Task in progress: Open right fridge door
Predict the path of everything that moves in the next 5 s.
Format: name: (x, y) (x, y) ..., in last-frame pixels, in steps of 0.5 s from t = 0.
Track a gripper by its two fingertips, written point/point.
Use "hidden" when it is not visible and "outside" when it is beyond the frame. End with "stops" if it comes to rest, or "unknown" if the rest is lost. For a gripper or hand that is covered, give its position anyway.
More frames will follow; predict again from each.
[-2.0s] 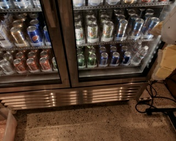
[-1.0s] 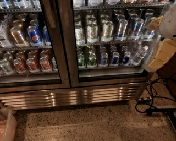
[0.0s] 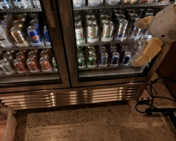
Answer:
robot gripper: (134, 25)/(132, 64) (121, 19)/(117, 56) (115, 16)/(110, 52) (112, 15)/(107, 50) (103, 15)/(100, 44) (100, 12)/(99, 33) (97, 9)/(98, 28) (82, 10)/(83, 27) (68, 12)/(71, 27) (61, 12)/(65, 26) (62, 9)/(67, 24)

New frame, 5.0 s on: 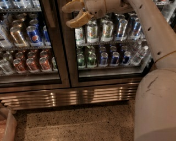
robot gripper: (62, 9)/(67, 24) (70, 9)/(72, 26) (75, 9)/(76, 27) (78, 9)/(79, 27) (79, 7)/(79, 25) (75, 9)/(75, 25) (72, 10)/(73, 25) (70, 10)/(73, 26) (69, 6)/(74, 27) (69, 3)/(78, 31) (68, 2)/(78, 32)

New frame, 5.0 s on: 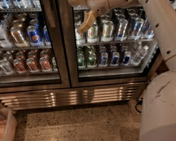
robot gripper: (68, 2)/(78, 32) (66, 2)/(75, 32) (63, 1)/(71, 33) (61, 2)/(70, 34) (59, 1)/(69, 35) (58, 3)/(65, 30) (58, 4)/(61, 26) (58, 6)/(60, 19) (59, 7)/(60, 15) (59, 8)/(60, 13) (59, 9)/(60, 13)

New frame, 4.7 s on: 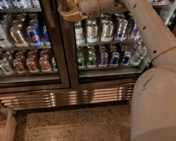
robot gripper: (59, 8)/(60, 13) (59, 9)/(60, 13) (59, 10)/(59, 13) (59, 10)/(60, 14) (59, 11)/(60, 15) (59, 12)/(60, 16) (59, 12)/(60, 16) (60, 13)/(60, 16) (59, 13)/(59, 17) stops

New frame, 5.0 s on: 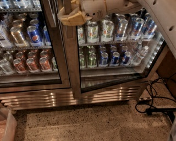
robot gripper: (59, 14)/(59, 17) (58, 14)/(58, 17) (57, 14)/(58, 17) (58, 14)/(58, 18) (58, 15)/(58, 18) (58, 15)/(58, 18) (58, 15)/(58, 18) (58, 15)/(59, 18) (57, 12)/(61, 28) (57, 6)/(66, 38) (62, 0)/(68, 37)

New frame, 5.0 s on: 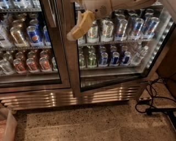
steel-framed glass fridge door: (115, 44) (116, 46) (117, 47) stops
robot gripper: (62, 0)/(68, 37) (61, 0)/(67, 34) (59, 0)/(64, 33) (57, 0)/(62, 32) (56, 0)/(60, 31) stops

